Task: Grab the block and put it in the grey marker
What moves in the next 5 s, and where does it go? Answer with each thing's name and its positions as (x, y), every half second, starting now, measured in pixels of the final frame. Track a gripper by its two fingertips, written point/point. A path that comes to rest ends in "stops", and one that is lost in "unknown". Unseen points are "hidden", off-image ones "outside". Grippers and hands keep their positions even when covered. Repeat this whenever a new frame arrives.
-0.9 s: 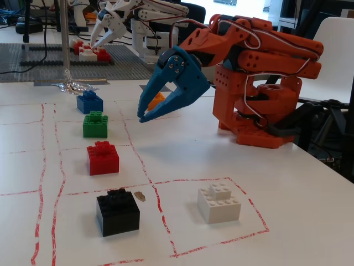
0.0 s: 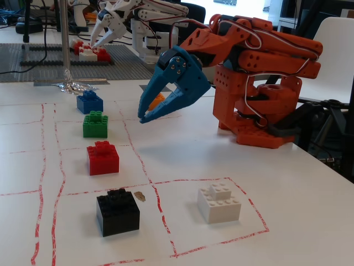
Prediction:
green toy block: (96, 125) (96, 125) (96, 125) (96, 125) (96, 125) (96, 125) (96, 125) (98, 125) (109, 127) (121, 87) (137, 60)
gripper: (148, 123)/(148, 123) (154, 131)/(154, 131) (168, 117)/(168, 117) (149, 102)/(146, 99) (144, 115)/(138, 103) (132, 114)/(126, 101) (128, 124)/(123, 109) (126, 133)/(122, 121) (127, 136)/(123, 128) (137, 95)/(127, 88) (152, 70)/(141, 64)

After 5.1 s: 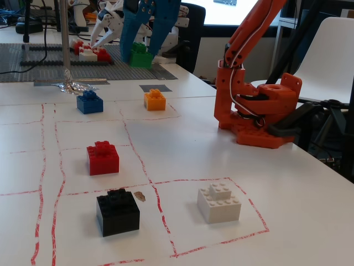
green toy block: (141, 56) (148, 67) (151, 68) (156, 73) (156, 80) stops
gripper: (153, 68)/(144, 62) (153, 72)/(147, 67) (161, 77)/(156, 72) (167, 85)/(162, 81) (167, 91)/(161, 85) (177, 88)/(163, 84) (174, 65)/(165, 61) (161, 88)/(161, 88) (138, 96)/(138, 96) (148, 124)/(148, 124) (149, 125)/(149, 125)

